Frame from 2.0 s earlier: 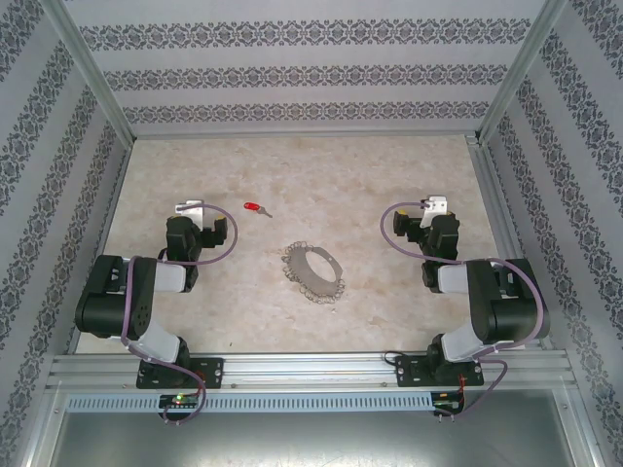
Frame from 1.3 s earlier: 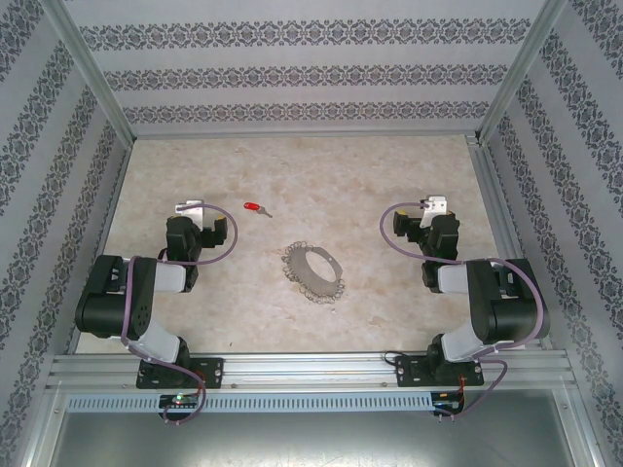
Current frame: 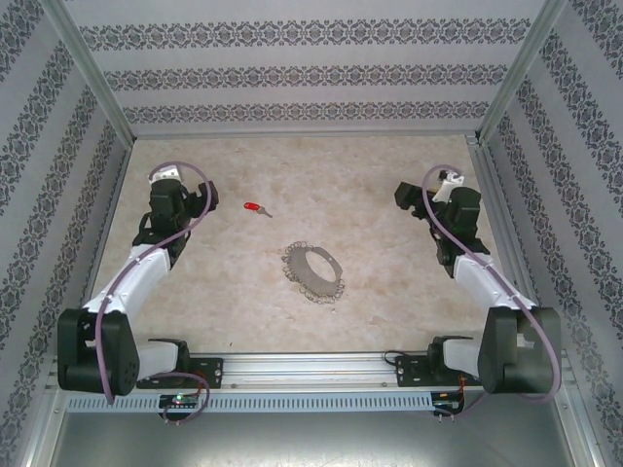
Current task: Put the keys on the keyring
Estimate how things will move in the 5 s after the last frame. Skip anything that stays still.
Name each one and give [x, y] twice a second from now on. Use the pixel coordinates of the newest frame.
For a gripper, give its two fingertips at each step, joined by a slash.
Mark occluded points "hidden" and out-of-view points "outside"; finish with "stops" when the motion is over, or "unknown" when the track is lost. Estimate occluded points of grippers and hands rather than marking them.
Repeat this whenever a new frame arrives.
metal plate with keyrings: [313, 272] [313, 272] [313, 272] [303, 275] [256, 277] [257, 277] [257, 277] [257, 277] [257, 277] [258, 277] [262, 274]
robot's left gripper: [174, 197]/[207, 187] [207, 223]/[234, 206] [231, 248]/[258, 231] [236, 239]/[262, 222] [238, 228]/[265, 213] [238, 245]/[263, 226] [245, 254]/[260, 231] [245, 258]/[257, 236] [224, 253]/[241, 230] [233, 254]/[251, 232] [250, 243]/[269, 223]
robot's right gripper: [402, 184]/[426, 191] [340, 238]/[360, 242] [331, 261]/[351, 264] [314, 274]/[333, 275] [269, 282]/[288, 280] [291, 260]/[320, 260] [299, 257]/[328, 256] [309, 255]/[333, 255] [313, 251]/[340, 252] [319, 253]/[348, 256] [326, 262]/[355, 269]

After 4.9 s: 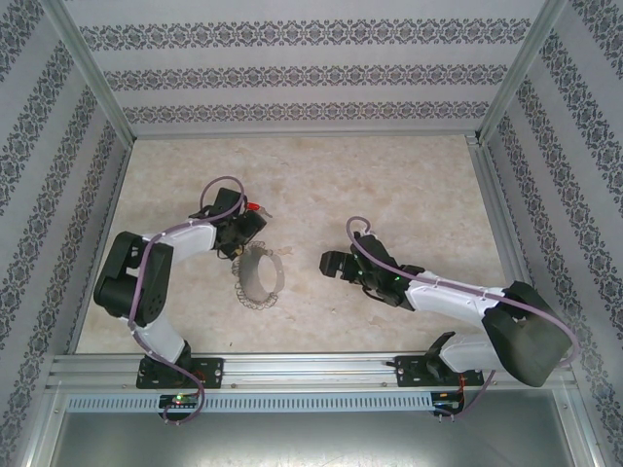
metal plate with keyrings: [259, 275] [275, 270] stops
robot's left gripper: [242, 248]/[262, 228] [295, 227]/[314, 211] [298, 219]/[323, 207] [291, 260]/[310, 247] [302, 267]/[312, 257] [305, 268]/[313, 259] [308, 265]/[313, 260] [303, 267]/[311, 261] [279, 228]/[297, 223] [254, 213]/[273, 207] [252, 217]/[272, 211]
robot's right gripper: [325, 261]/[354, 266] [326, 260]/[355, 266] [334, 254]/[363, 261] [338, 261]/[358, 266] [338, 260]/[356, 264] [339, 260]/[357, 264] [342, 260]/[360, 265] [342, 259]/[360, 264] [317, 267]/[333, 273] [305, 264]/[319, 272] [304, 263]/[318, 272]

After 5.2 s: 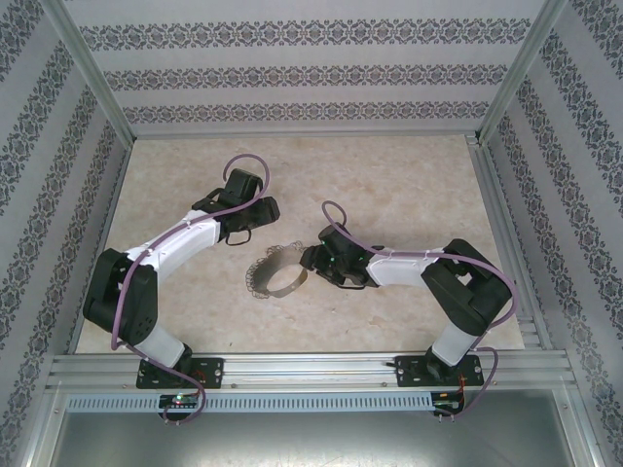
robot's left gripper: [253, 218]/[272, 211] [252, 218]/[273, 211] [252, 218]/[273, 211] [252, 217]/[273, 211] [252, 217]/[273, 211] [271, 233]/[290, 228] [296, 259]/[307, 259] [298, 259]/[309, 260] [298, 259]/[307, 261] [303, 257]/[312, 258] [303, 258]/[310, 259]
robot's right gripper: [304, 262]/[318, 271] [299, 263]/[315, 272] [297, 261]/[313, 270] [296, 260]/[312, 269] [290, 247]/[306, 256] [325, 248]/[341, 258] [338, 250]/[360, 263] stops

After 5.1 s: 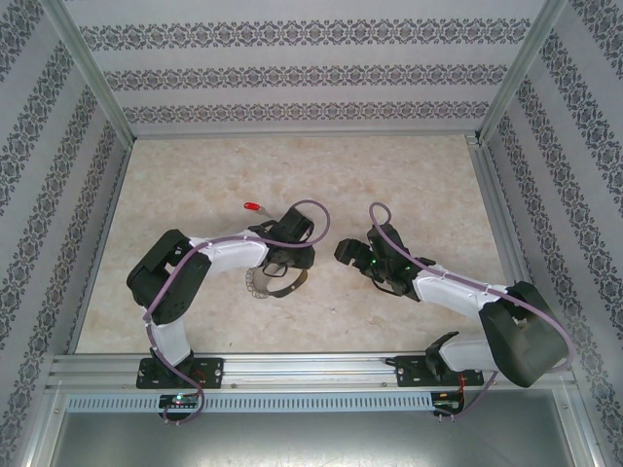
metal plate with keyrings: [278, 270] [289, 265] [304, 252] [318, 243] [332, 241] [333, 243] [333, 243] [338, 238] [337, 240] [338, 240] [333, 236]
robot's left gripper: [304, 259]/[310, 259] [310, 259]/[310, 259] [318, 233]/[319, 233] [327, 217]/[327, 218] [330, 214]/[330, 214] [333, 217]/[333, 217] [331, 214]/[331, 214] [333, 212]/[333, 213] [336, 212]/[336, 212] [335, 211]/[335, 211] [323, 189]/[332, 203]
robot's right gripper: [340, 251]/[363, 263] [339, 248]/[365, 260] [345, 227]/[363, 230] [342, 219]/[348, 216] [338, 218]/[342, 215] [335, 215]/[338, 212] [330, 219]/[332, 217] [343, 211]/[347, 207] [337, 216]/[340, 212] [336, 215]/[337, 215] [339, 207]/[339, 207]

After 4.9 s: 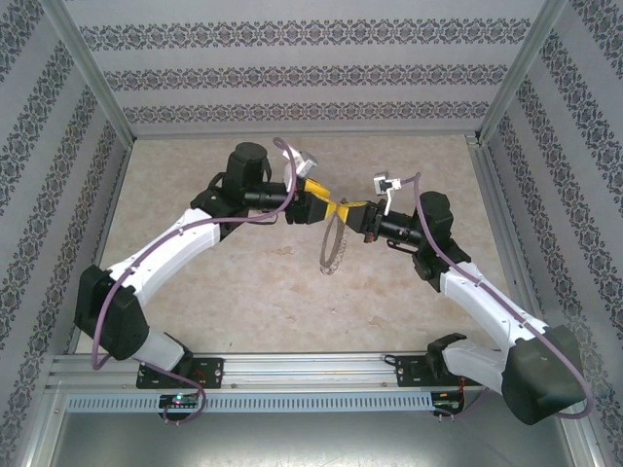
metal plate with keyrings: [335, 237] [323, 230] [330, 225] [328, 224] [325, 225] [332, 222] [334, 227] [332, 229] [328, 235] [327, 235] [332, 224]
robot's left gripper: [329, 195]/[335, 207] [317, 188]/[326, 198] [324, 190]/[327, 196] [325, 193]/[328, 197] [329, 195]/[331, 198] [333, 197]/[333, 197] [333, 200]/[333, 201] [331, 203]/[331, 203] [332, 205]/[332, 206] [332, 205]/[332, 206] [314, 180]/[320, 189]
robot's right gripper: [338, 209]/[338, 209] [336, 205]/[336, 205] [335, 202]/[336, 201] [336, 199]/[336, 199] [335, 199]/[336, 199] [335, 198]/[336, 198] [363, 185]/[372, 181] [343, 198]/[346, 194] [333, 206]/[336, 201] [335, 204]/[335, 204] [339, 197]/[339, 197]

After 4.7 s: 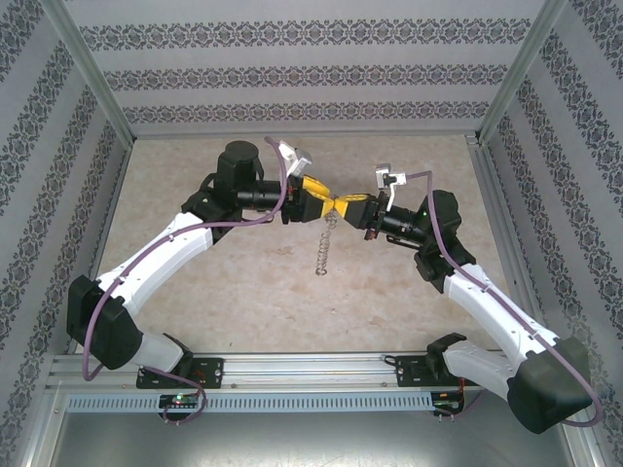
metal plate with keyrings: [327, 235] [336, 217] [342, 206] [337, 201] [331, 199] [333, 206] [325, 203] [322, 204] [327, 210] [329, 217] [330, 224]
robot's left gripper: [329, 194]/[333, 204] [315, 176]/[319, 182] [332, 181]/[333, 185] [340, 186]/[341, 190] [323, 175]/[326, 183] [322, 174]/[324, 181] [324, 171]/[326, 177] [325, 171]/[326, 173] [326, 172]/[326, 173] [325, 176]/[325, 176] [330, 196]/[330, 196]
robot's right gripper: [335, 203]/[336, 202] [342, 191]/[342, 190] [348, 173]/[348, 173] [339, 169]/[339, 169] [339, 169]/[340, 168] [339, 168]/[340, 168] [332, 173]/[333, 172] [330, 173]/[330, 173] [336, 169]/[341, 164] [358, 186]/[367, 183] [351, 207]/[355, 202]

